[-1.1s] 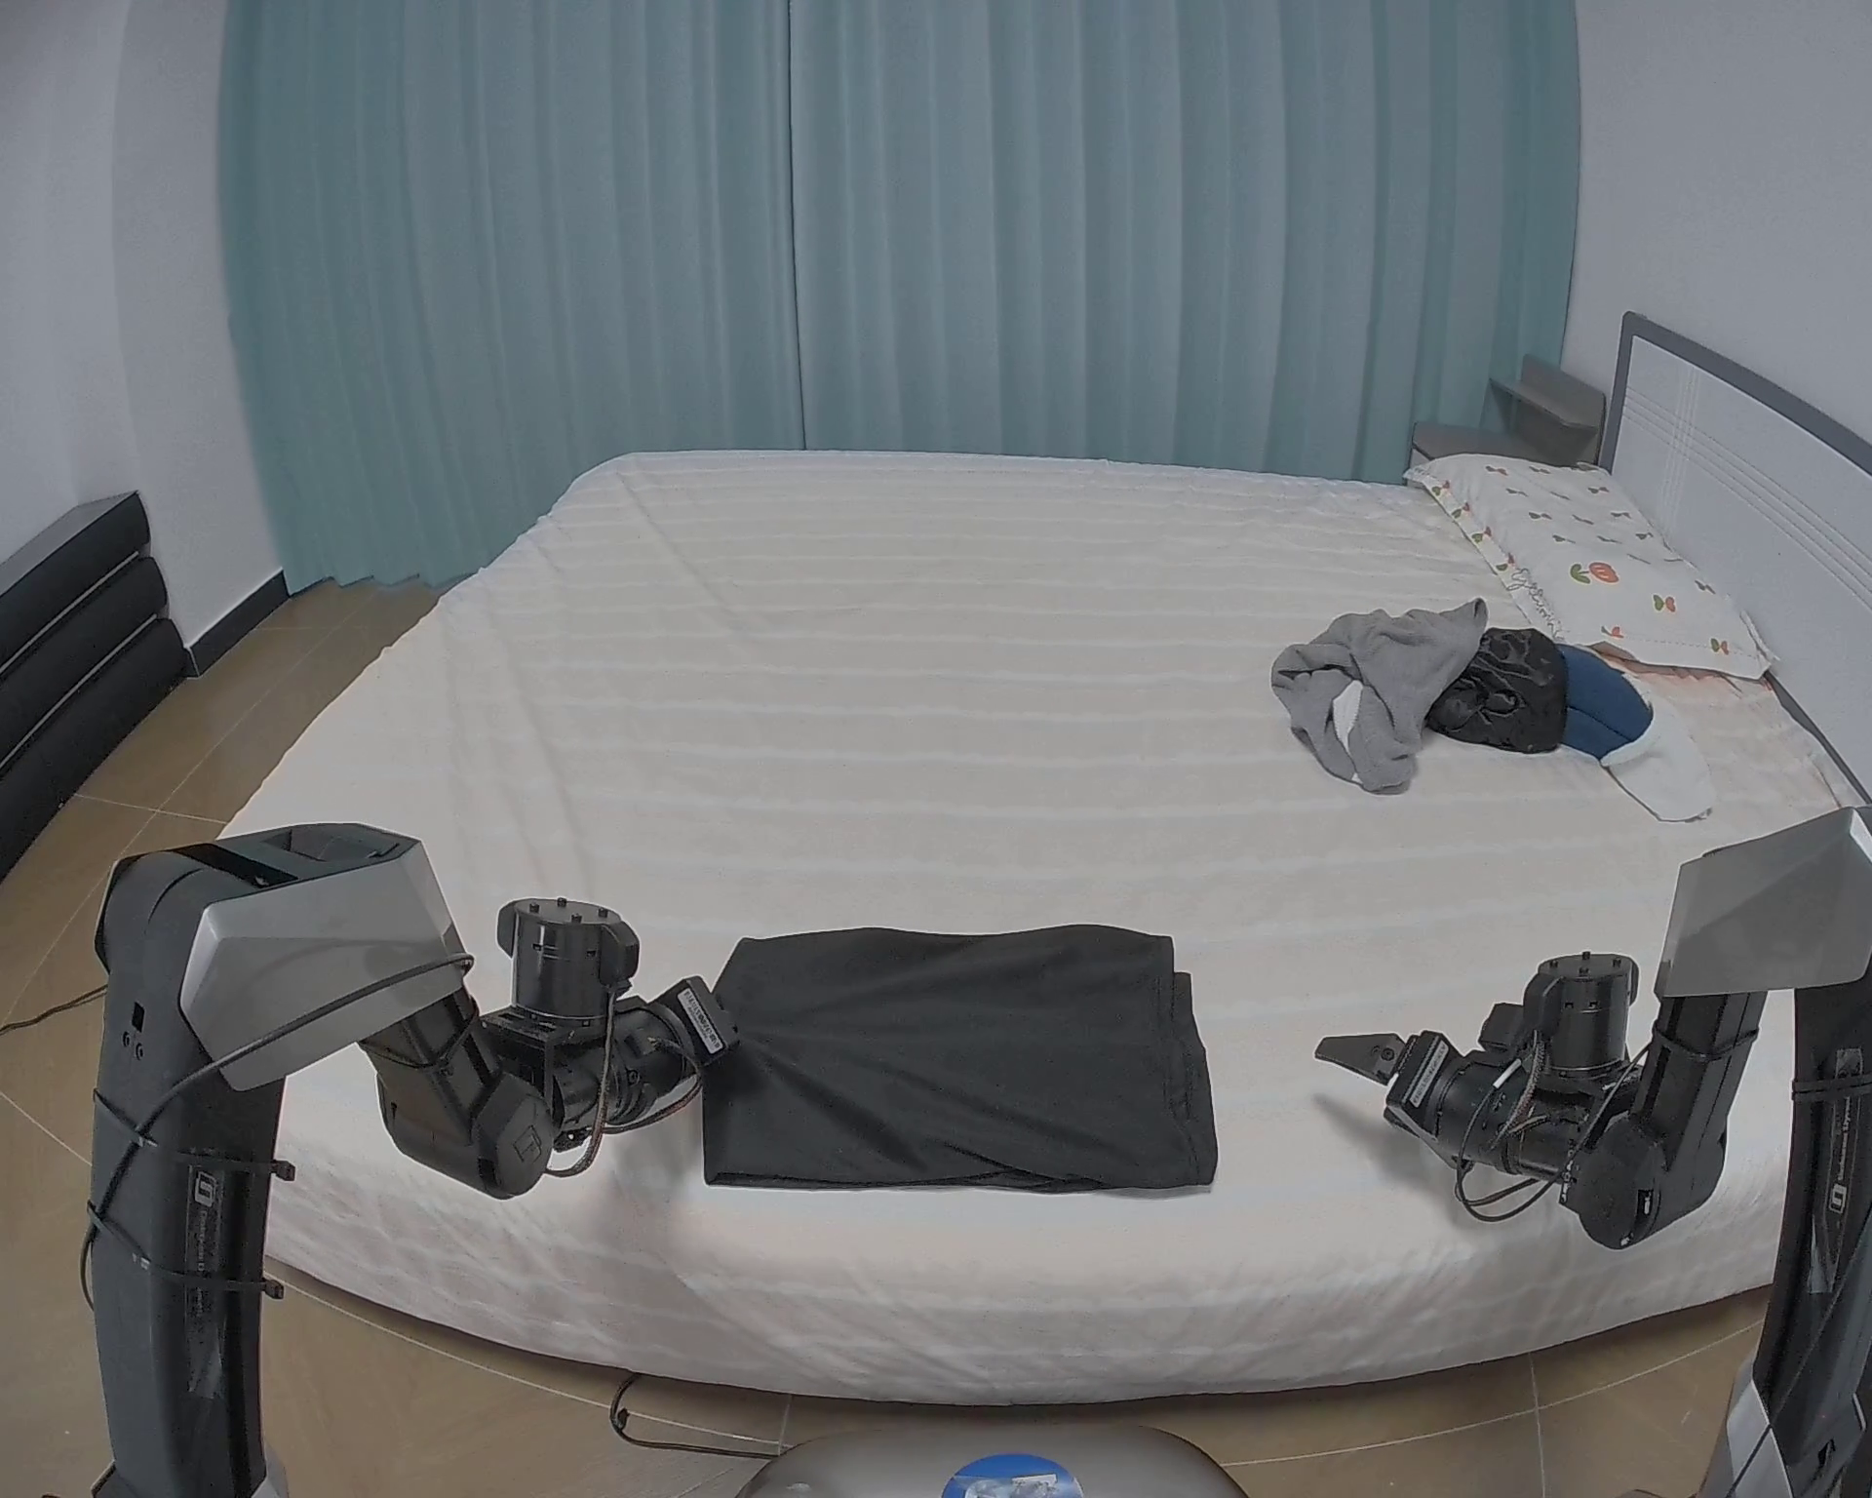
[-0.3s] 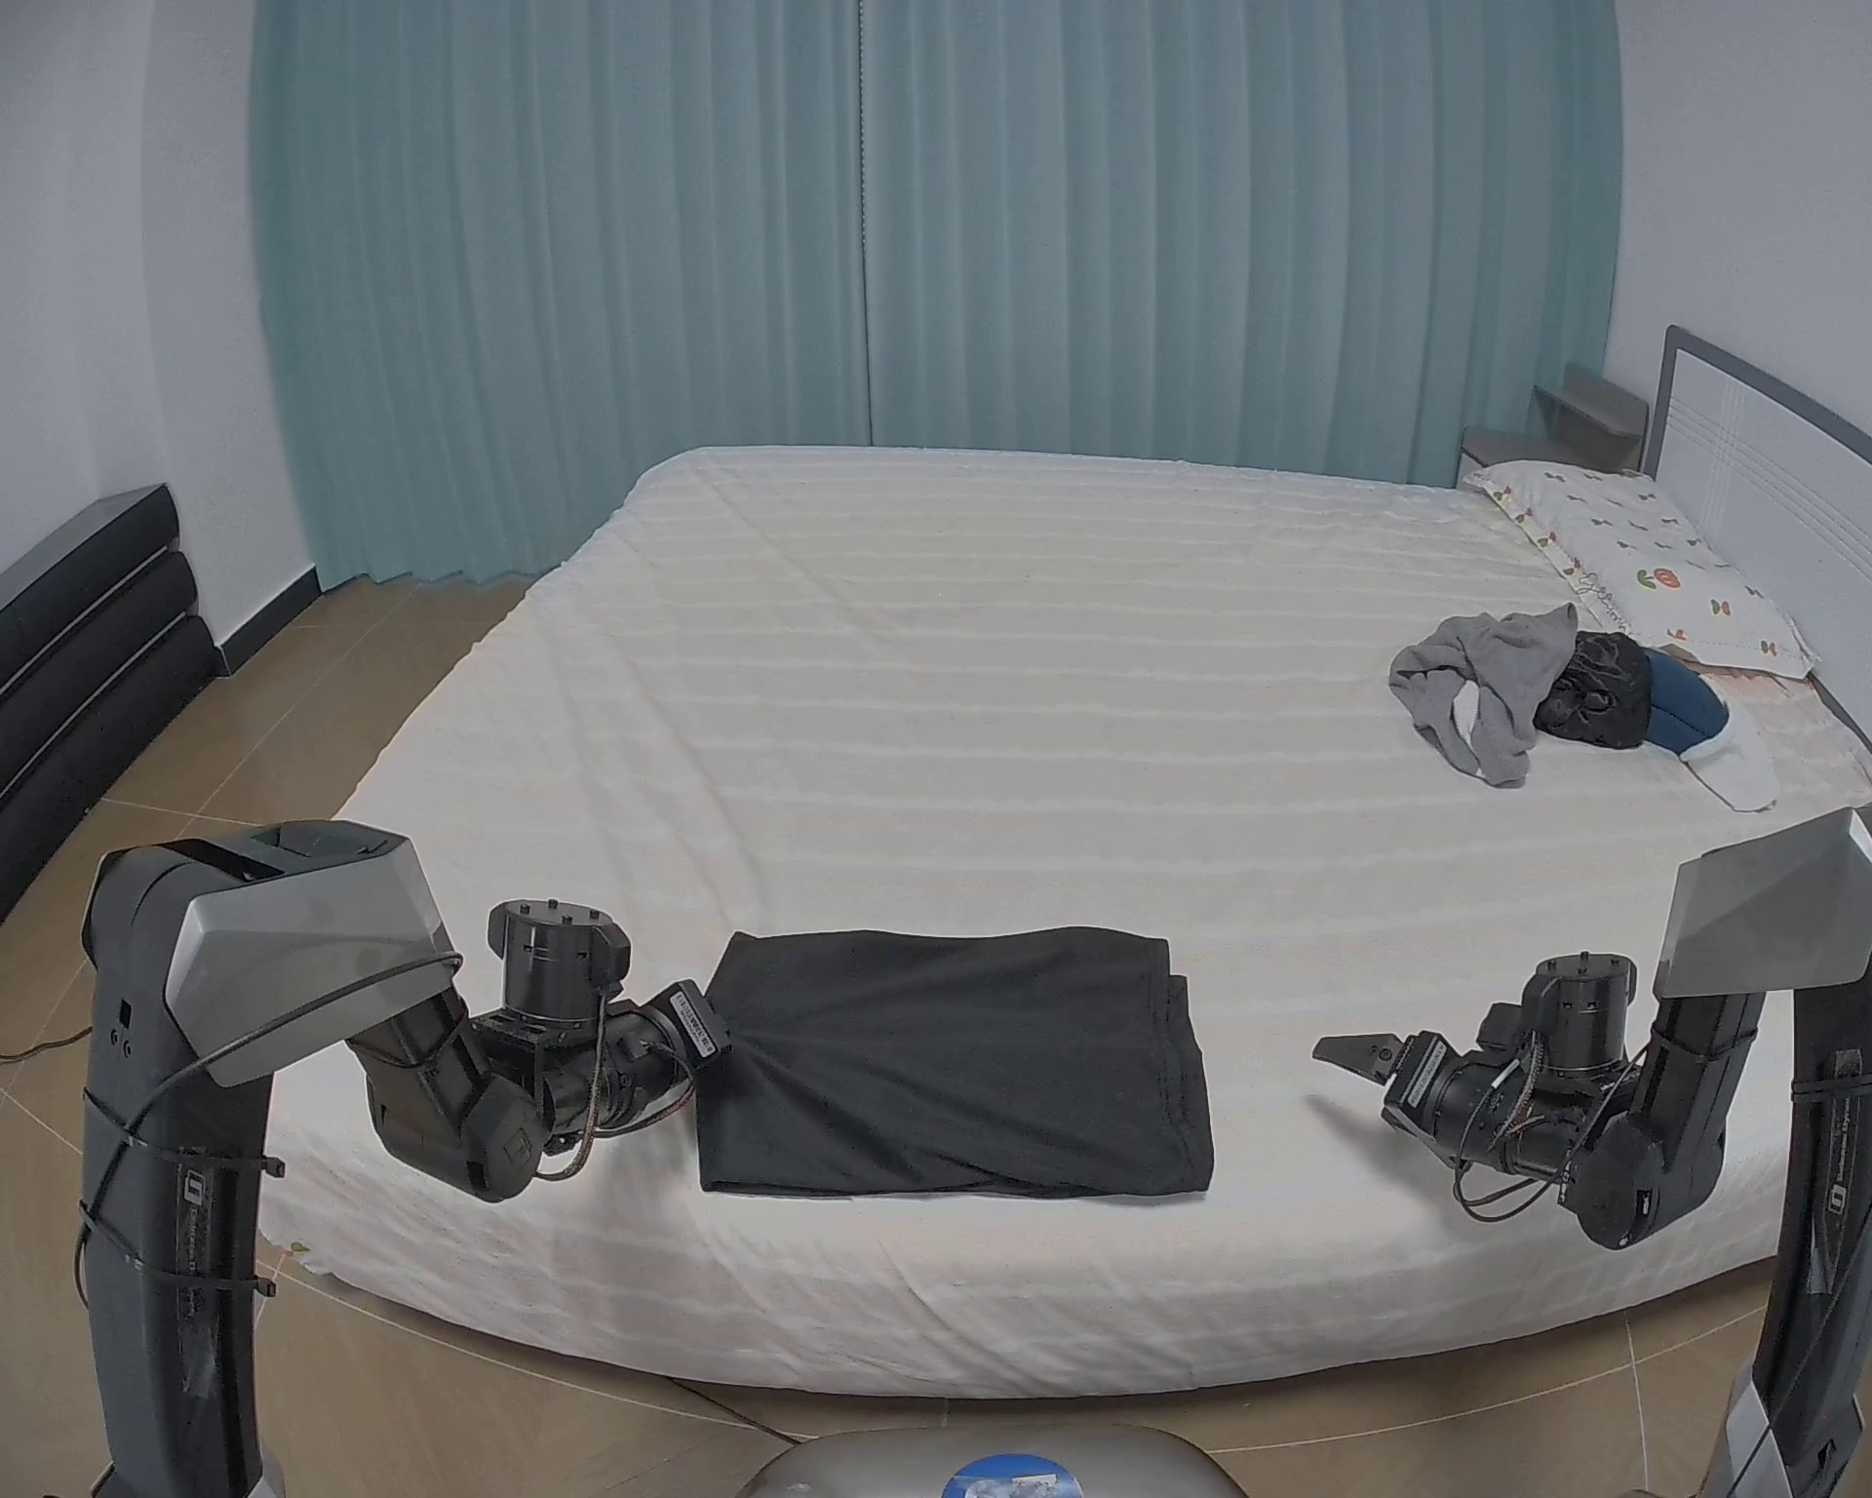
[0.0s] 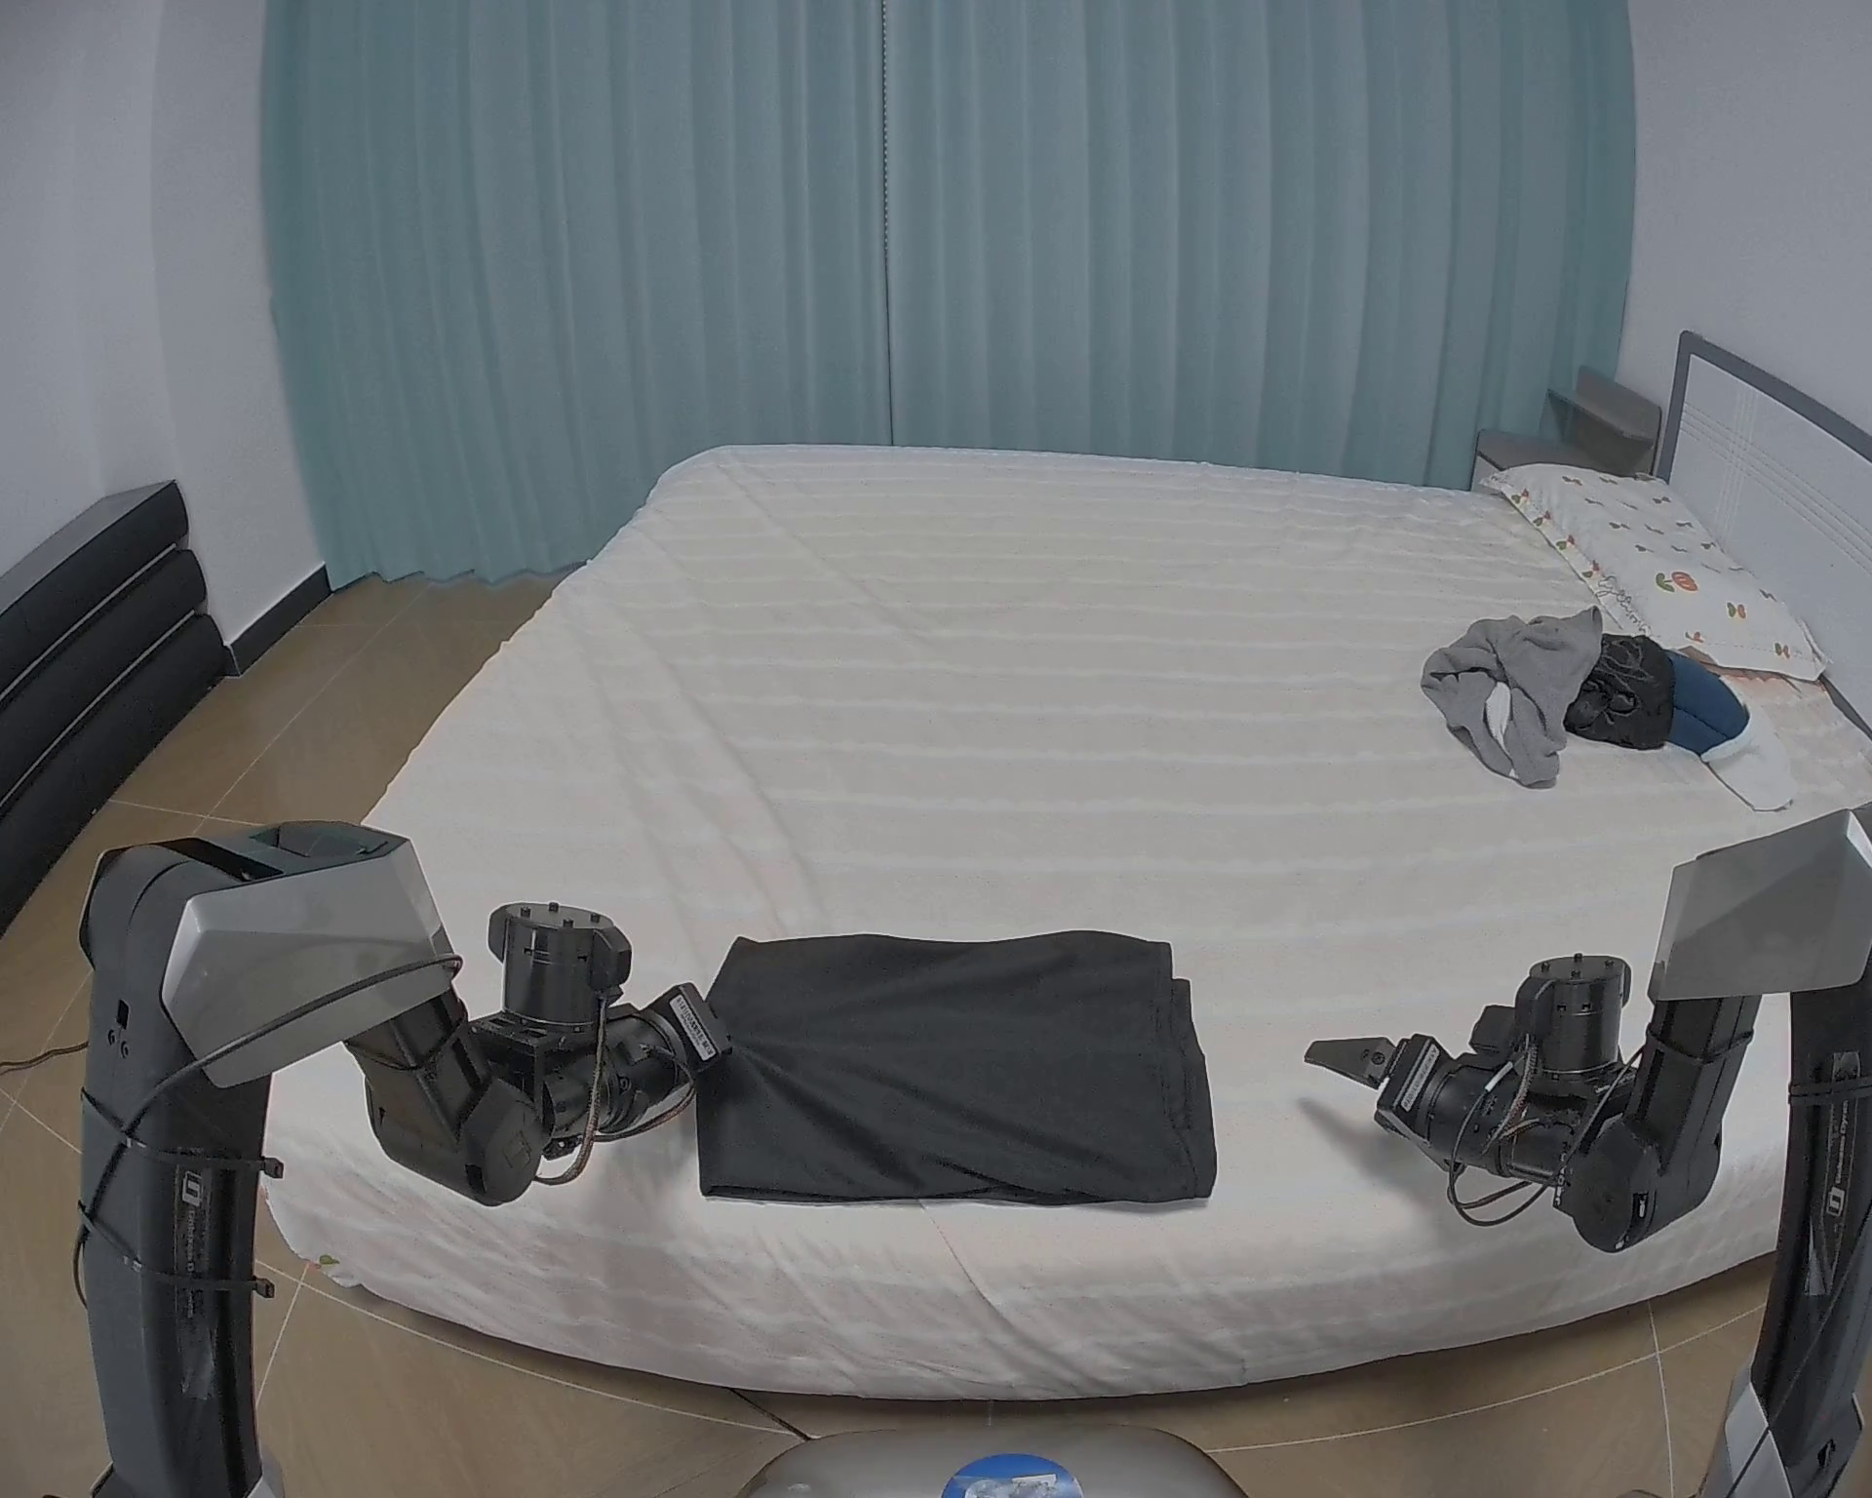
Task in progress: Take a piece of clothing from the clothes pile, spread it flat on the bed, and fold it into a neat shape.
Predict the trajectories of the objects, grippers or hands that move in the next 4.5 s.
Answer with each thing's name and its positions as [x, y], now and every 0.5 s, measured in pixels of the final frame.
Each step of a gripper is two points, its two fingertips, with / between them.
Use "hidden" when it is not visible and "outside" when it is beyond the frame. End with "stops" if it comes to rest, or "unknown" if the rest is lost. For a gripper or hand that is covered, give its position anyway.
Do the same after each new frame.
robot's left gripper: [713, 1033]/[718, 1030] [679, 1065]/[765, 1008] [646, 1050]/[730, 971] [529, 1031]/[615, 943] [342, 946]/[447, 873] [149, 1026]/[253, 1013] [35, 1134]/[128, 1169] [22, 1215]/[130, 1283] [49, 1253]/[163, 1298] [82, 1256]/[206, 1319]
robot's right gripper: [1319, 1037]/[1385, 1099] [1318, 1038]/[1384, 1100] [1307, 1046]/[1374, 1106] [1314, 1001]/[1390, 1055] [1440, 913]/[1533, 946] [1625, 975]/[1724, 967] [1740, 1198]/[1842, 1136] [1803, 1238]/outside [1793, 1224]/outside [1751, 1267]/[1852, 1201]

